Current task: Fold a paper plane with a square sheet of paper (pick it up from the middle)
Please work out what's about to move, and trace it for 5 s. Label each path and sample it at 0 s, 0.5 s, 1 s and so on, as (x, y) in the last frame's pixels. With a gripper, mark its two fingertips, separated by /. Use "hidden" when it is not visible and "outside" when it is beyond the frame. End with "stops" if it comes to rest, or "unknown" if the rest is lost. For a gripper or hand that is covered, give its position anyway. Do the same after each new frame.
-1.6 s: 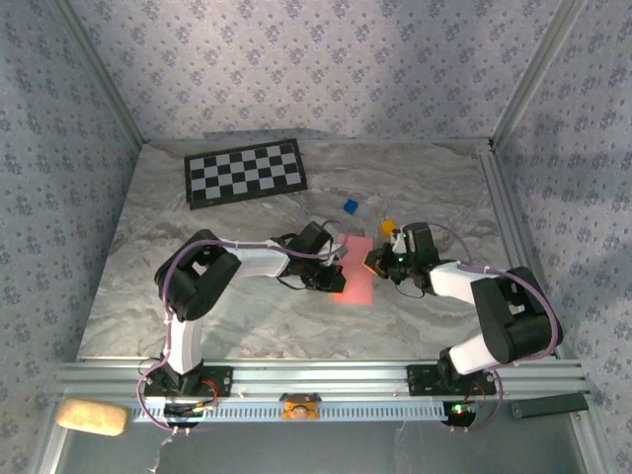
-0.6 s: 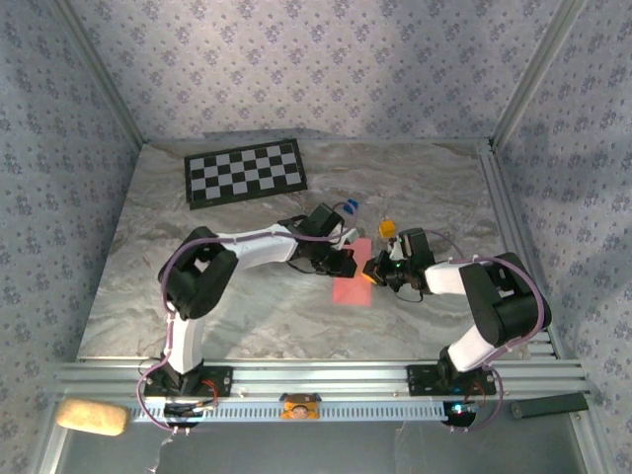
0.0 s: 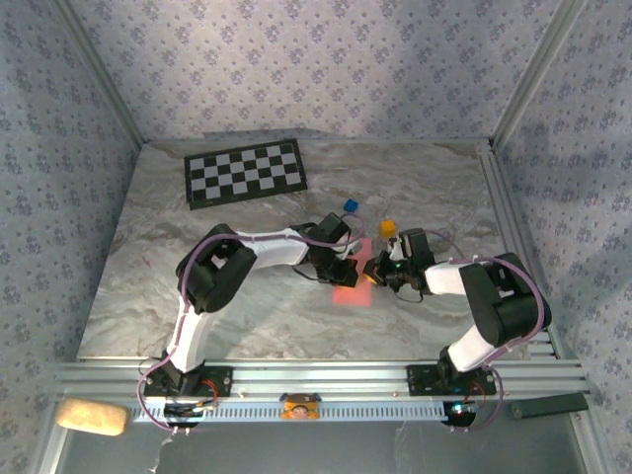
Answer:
robot's left gripper: (355, 287)/(355, 287) (347, 292)/(348, 292) (334, 302)/(335, 302) (335, 292)/(336, 292) (342, 287)/(342, 287) (342, 288)/(342, 288) (340, 290)/(340, 290) (341, 266)/(343, 266) (340, 277)/(340, 277) (338, 282)/(338, 282) (338, 282)/(338, 282)
robot's right gripper: (363, 272)/(363, 272) (363, 272)/(363, 273) (363, 272)/(363, 273) (364, 272)/(364, 272) (364, 272)/(364, 273) (359, 275)/(359, 275) (375, 259)/(376, 260) (373, 274)/(377, 278) (361, 294)/(366, 298) (358, 296)/(366, 302) (351, 289)/(360, 297)

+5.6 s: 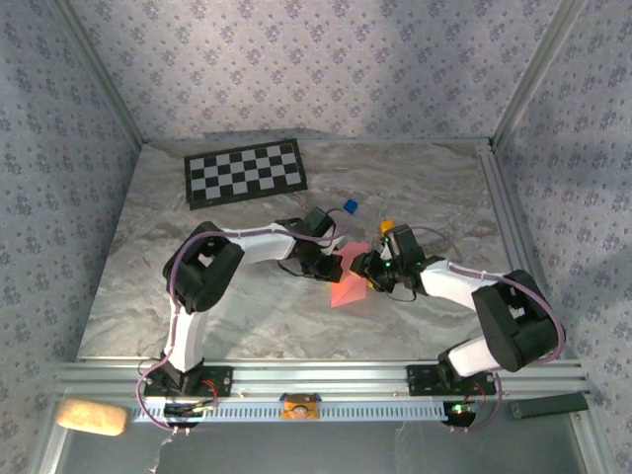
pink folded paper: (349, 273) (349, 273) (349, 274) (347, 274) (354, 272) (369, 267) (384, 261) (367, 266) (339, 270) (333, 271) (333, 271)
robot's left gripper: (338, 282)/(338, 282) (338, 282)/(338, 282) (338, 282)/(338, 282) (338, 282)/(338, 282) (332, 278)/(337, 279) (317, 261)/(325, 262) (281, 247)/(293, 247) (221, 254)/(248, 241) (217, 260)/(247, 244) (260, 255)/(281, 247) (301, 262)/(315, 256)
robot's right gripper: (351, 270)/(360, 278) (355, 266)/(362, 273) (357, 270)/(362, 274) (359, 272)/(361, 274) (362, 274)/(362, 274) (376, 260)/(377, 260) (389, 255)/(390, 255) (360, 257)/(361, 257) (315, 266)/(323, 265) (347, 256)/(353, 258) (345, 267)/(348, 268)

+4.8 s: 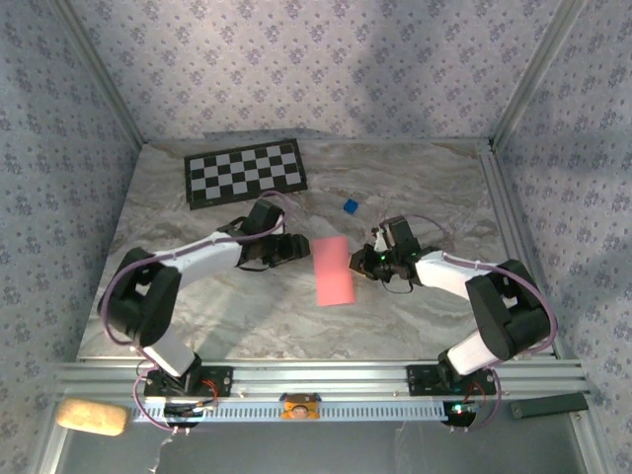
robot's left gripper: (291, 257)/(307, 252) (303, 263)/(317, 258) (308, 268)/(321, 263) (311, 273)/(323, 268) (315, 274)/(325, 270) (320, 269)/(329, 264) (318, 268)/(328, 263) (322, 267)/(323, 266) (320, 262)/(320, 262) stops
robot's right gripper: (350, 266)/(353, 268) (344, 271)/(346, 272) (344, 273)/(345, 274) (344, 273)/(345, 274) (344, 273)/(345, 274) (344, 273)/(345, 274) (344, 273)/(345, 274) (344, 273)/(346, 274) (352, 264)/(358, 268) (332, 275)/(355, 269) (314, 302)/(328, 285)

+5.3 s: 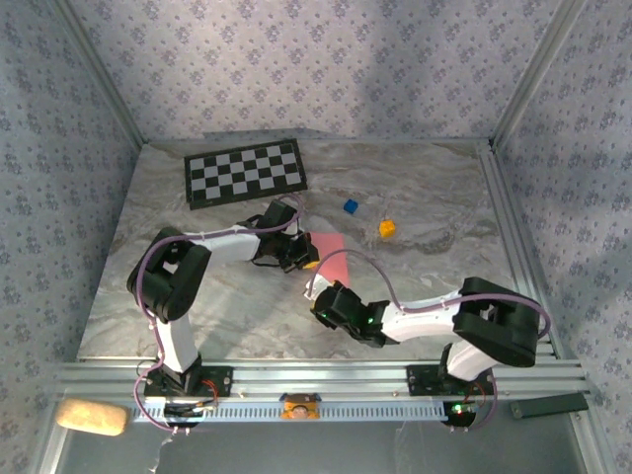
pink folded paper: (331, 266) (330, 266) (330, 266) (327, 265) (325, 266) (324, 273) stops
robot's left gripper: (319, 262)/(319, 262) (318, 262)/(318, 262) (318, 262)/(318, 262) (307, 266)/(317, 261) (297, 249)/(307, 244) (311, 243)/(315, 241) (318, 259)/(320, 258) stops
robot's right gripper: (318, 301)/(330, 288) (321, 293)/(327, 287) (323, 289)/(324, 288) (323, 287)/(324, 287) (322, 285)/(322, 285) (319, 293)/(319, 293) (317, 295)/(317, 295) (322, 289)/(322, 289) (328, 287)/(328, 287) stops

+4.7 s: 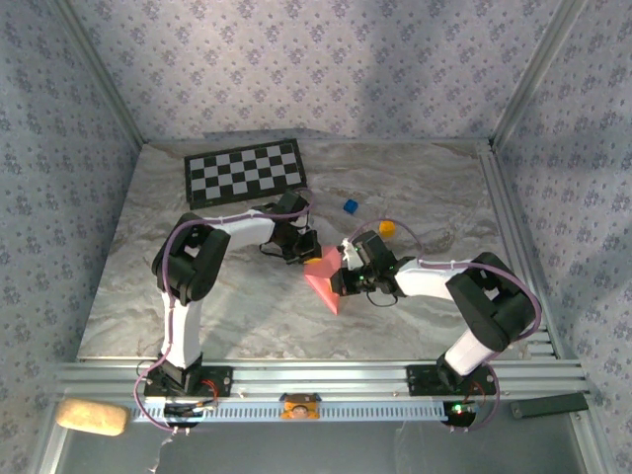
robot's left gripper: (318, 260)/(320, 260) (319, 260)/(320, 260) (319, 260)/(319, 260) (319, 260)/(319, 260) (318, 260)/(320, 260) (316, 258)/(322, 256) (316, 255)/(316, 255) (320, 281)/(320, 281) stops
robot's right gripper: (331, 285)/(331, 285) (332, 287)/(333, 287) (332, 286)/(332, 286) (333, 286)/(333, 286) (333, 286)/(333, 286) (333, 286)/(333, 286) (333, 285)/(333, 285) (333, 285)/(333, 285) (333, 285)/(333, 285) (333, 285)/(333, 285) (335, 278)/(342, 278)

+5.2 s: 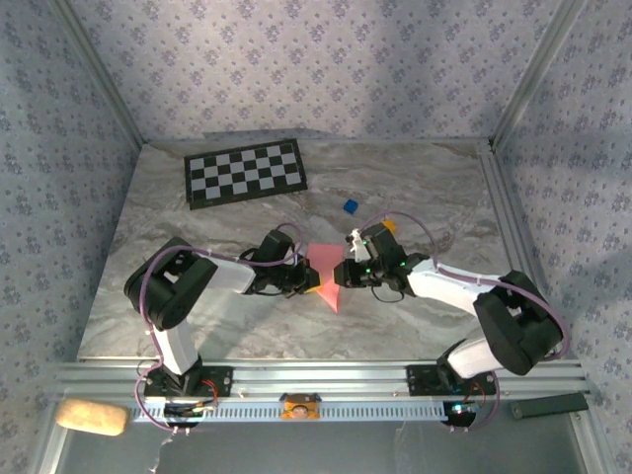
robot's right gripper: (334, 277)/(337, 277) (318, 295)/(318, 295) (319, 298)/(319, 298) (324, 301)/(324, 301) (319, 299)/(320, 299) (326, 305)/(326, 305) (332, 306)/(333, 306) (343, 314)/(344, 314) (328, 292)/(328, 292) (329, 298)/(330, 298) (330, 297)/(330, 298)

